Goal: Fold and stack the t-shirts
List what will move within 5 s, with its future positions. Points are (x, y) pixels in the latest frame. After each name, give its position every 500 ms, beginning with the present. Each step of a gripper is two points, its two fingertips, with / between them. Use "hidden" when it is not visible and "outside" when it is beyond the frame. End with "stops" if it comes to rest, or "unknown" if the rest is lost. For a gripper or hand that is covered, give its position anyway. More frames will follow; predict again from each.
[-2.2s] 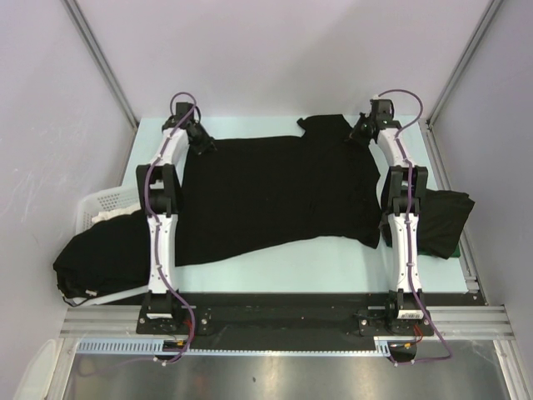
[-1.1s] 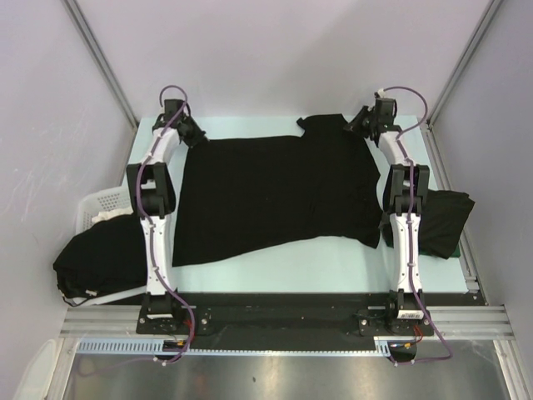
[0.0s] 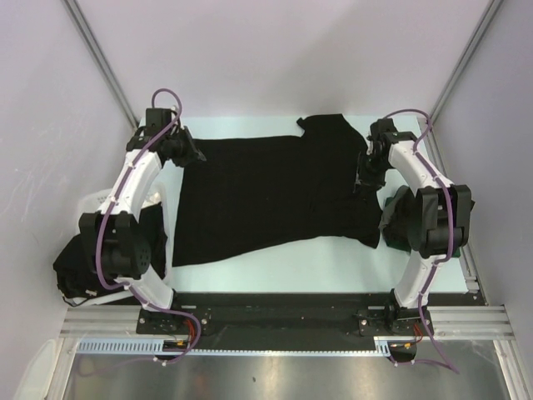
robot's left gripper: (201, 160)/(204, 159) (203, 161)/(206, 160) (206, 158)/(209, 157) (206, 158)/(210, 157) (207, 159)/(211, 157) (210, 160)/(213, 158) (212, 160)/(216, 158) stops
robot's right gripper: (354, 191)/(362, 193) (365, 199)/(373, 200) (367, 202)/(375, 203) (365, 201)/(372, 203) (362, 205)/(366, 205) (363, 205)/(368, 205) (365, 203)/(370, 204) (364, 204)/(369, 204) (364, 203)/(364, 203) stops

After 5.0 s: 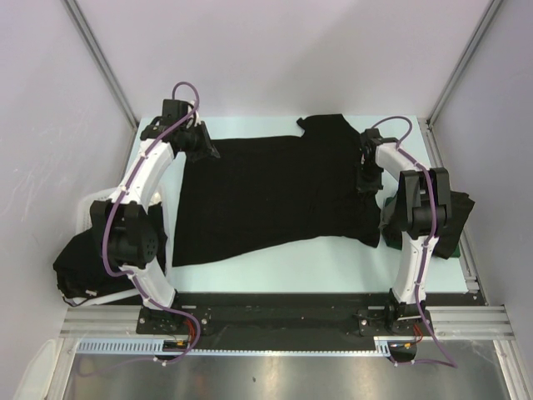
robot's left gripper: (215, 157)/(219, 156) (215, 158)/(219, 156) (217, 163)/(221, 162) (218, 167)/(222, 166) (219, 168)/(223, 167) (219, 168)/(223, 167) (220, 170)/(224, 169) (221, 160)/(225, 158) (220, 156)/(224, 155) (223, 163)/(228, 162) (209, 210)/(214, 208)
robot's right gripper: (363, 199)/(365, 199) (363, 199)/(363, 199) (365, 195)/(367, 195) (361, 199)/(364, 199) (358, 203)/(362, 204) (358, 204)/(360, 204) (357, 204)/(359, 204) (357, 207)/(357, 207) (356, 199)/(356, 199) (361, 188)/(361, 188) (363, 187)/(363, 187)

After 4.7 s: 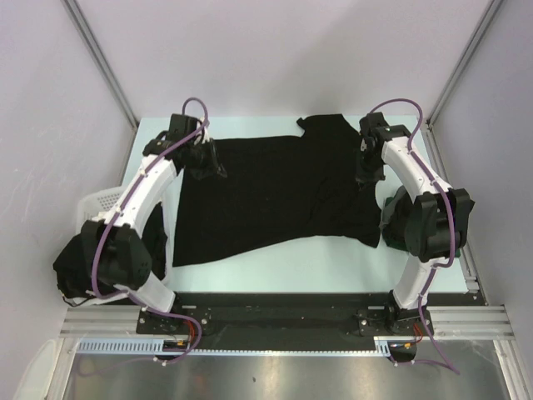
robot's left gripper: (221, 176)/(225, 175) (207, 219)/(211, 217) (202, 237)/(207, 235) (191, 250)/(194, 249) (190, 258)/(194, 257) (186, 258)/(193, 258) (191, 261)/(201, 261) (187, 260)/(196, 257) (187, 266)/(196, 262) (189, 262)/(198, 258) (188, 260)/(197, 256)
robot's right gripper: (362, 188)/(362, 188) (362, 186)/(362, 186) (371, 185)/(371, 185) (366, 190)/(366, 190) (363, 191)/(363, 191) (361, 192)/(361, 192) (361, 193)/(361, 193) (359, 193)/(359, 193) (357, 194)/(357, 194) stops

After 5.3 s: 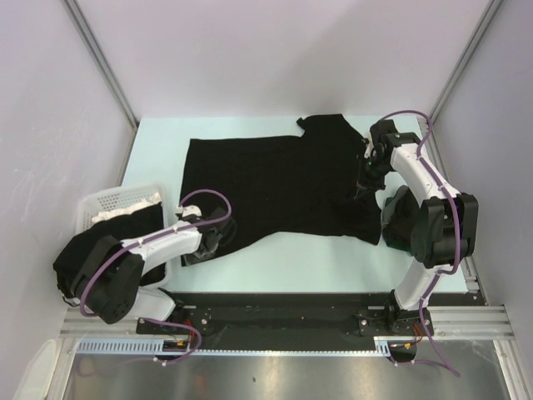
robot's left gripper: (189, 260)/(197, 257) (193, 259)/(197, 257) (198, 257)/(198, 257) (187, 266)/(196, 262) (179, 266)/(189, 262) (180, 268)/(190, 264) (181, 267)/(191, 263) (185, 264)/(191, 261) (182, 265)/(190, 262) (175, 264)/(196, 256) (178, 259)/(199, 251)

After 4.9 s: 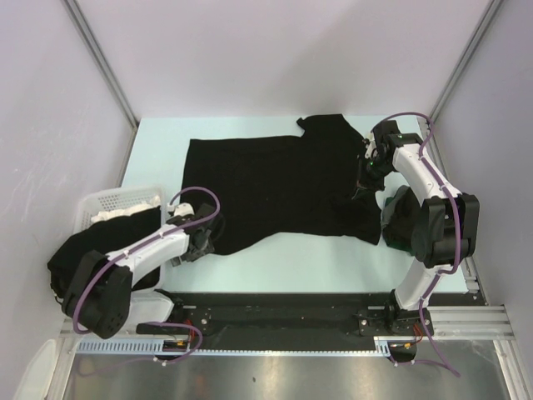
robot's left gripper: (178, 260)/(199, 251) (182, 257)/(199, 250) (188, 256)/(199, 251) (188, 257)/(200, 251) (199, 252)/(199, 252) (196, 253)/(196, 253) (190, 247)/(190, 247) (184, 232)/(184, 232) (176, 220)/(176, 220) (176, 214)/(176, 214) (174, 210)/(174, 210)
robot's right gripper: (354, 197)/(354, 197) (354, 197)/(354, 197) (354, 197)/(354, 197) (354, 197)/(354, 197) (353, 197)/(353, 197) (354, 196)/(354, 196) (360, 192)/(360, 192) (369, 189)/(369, 189) (378, 180)/(378, 180) (380, 175)/(380, 175) (379, 176)/(379, 176)

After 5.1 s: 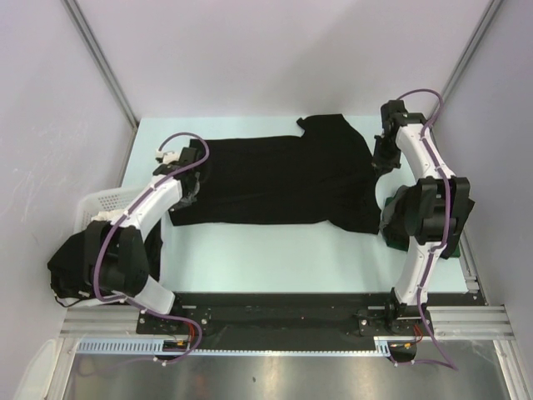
robot's left gripper: (173, 207)/(173, 207) (174, 200)/(174, 200) (175, 198)/(175, 198) (175, 183)/(175, 183) (175, 185)/(175, 185) (178, 180)/(178, 180) (184, 178)/(184, 178) (176, 180)/(187, 179) (176, 179)/(190, 178) (187, 189)/(201, 188) (201, 190)/(216, 189)
robot's right gripper: (379, 175)/(379, 175) (380, 169)/(380, 169) (385, 166)/(385, 166) (387, 171)/(387, 171) (387, 166)/(387, 166) (386, 170)/(386, 170) (386, 171)/(386, 171) (386, 169)/(389, 170) (359, 165)/(363, 165) stops

